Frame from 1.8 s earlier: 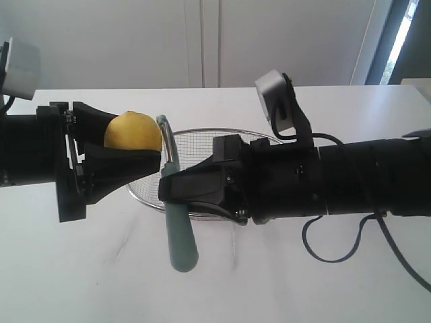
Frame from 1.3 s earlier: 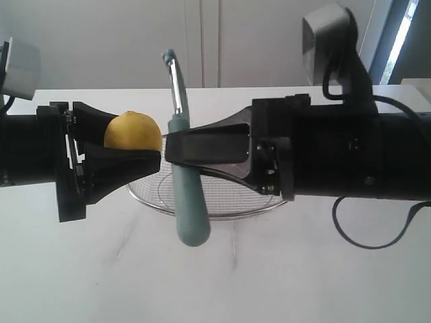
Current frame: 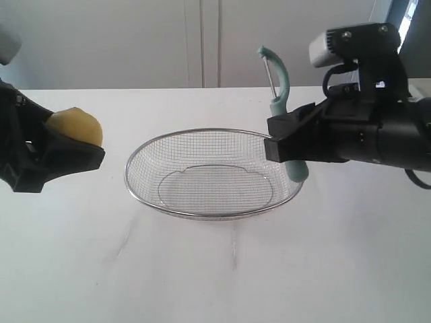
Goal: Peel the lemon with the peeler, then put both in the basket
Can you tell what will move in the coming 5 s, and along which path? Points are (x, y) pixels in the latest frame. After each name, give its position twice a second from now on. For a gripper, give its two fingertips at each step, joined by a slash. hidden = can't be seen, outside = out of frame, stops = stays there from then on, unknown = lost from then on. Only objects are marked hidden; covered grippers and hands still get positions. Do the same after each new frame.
yellow lemon: (74, 133) (70, 137) (57, 144) (59, 143) (60, 143) (61, 142) (61, 141) (62, 141) (63, 142) (85, 133) (135, 131)
teal peeler: (284, 114) (278, 141) (254, 147) (242, 166) (233, 174) (223, 181) (217, 186) stops
robot's left gripper: (75, 134)/(104, 156) (69, 137)/(99, 160) (54, 145)/(85, 168) (56, 145)/(87, 166) (56, 145)/(88, 166) (58, 144)/(89, 165) (58, 144)/(90, 164) (58, 144)/(90, 164) (59, 144)/(91, 164) (71, 136)/(105, 147) (148, 125)/(178, 129)
robot's right gripper: (271, 128)/(286, 123) (268, 149)/(281, 145) (244, 154)/(257, 150) (236, 174)/(246, 168) (236, 181)/(246, 173) (233, 184)/(250, 171) (253, 169)/(254, 169) (300, 167)/(301, 166) stops

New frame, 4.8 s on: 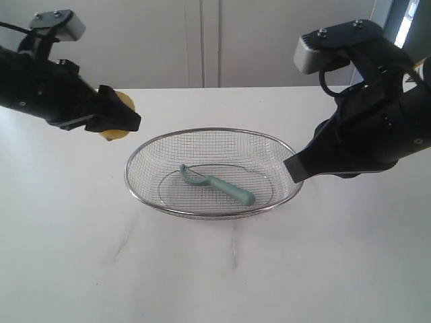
yellow lemon: (116, 116) (164, 154) (165, 171) (165, 172) (187, 168) (192, 163) (188, 163) stops
robot's left gripper: (107, 121)/(139, 123) (158, 155)/(187, 160) (158, 172)/(186, 178) (158, 172)/(186, 179) (159, 156)/(191, 164) (159, 135)/(189, 142) (157, 84)/(159, 85) (154, 76)/(156, 77) (156, 85)/(158, 86) outside outside

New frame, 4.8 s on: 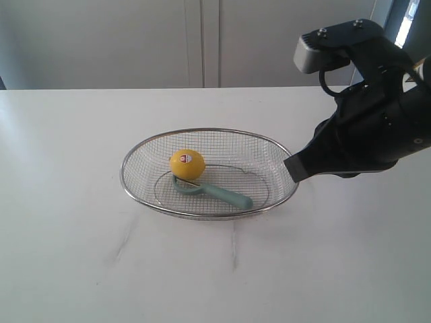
robot's right gripper: (303, 167)/(303, 166) (303, 167)/(303, 166) (303, 167)/(303, 166) (303, 167)/(303, 166) (303, 167)/(303, 167) (303, 167)/(303, 167) (303, 167)/(303, 167) (303, 167)/(303, 167) (303, 167)/(303, 167) (305, 163)/(306, 163) (377, 98)/(378, 98)

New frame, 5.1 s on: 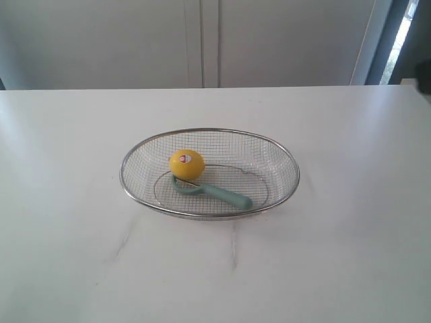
robot's right gripper: (410, 82)/(410, 82) outside outside outside outside outside outside outside outside outside outside

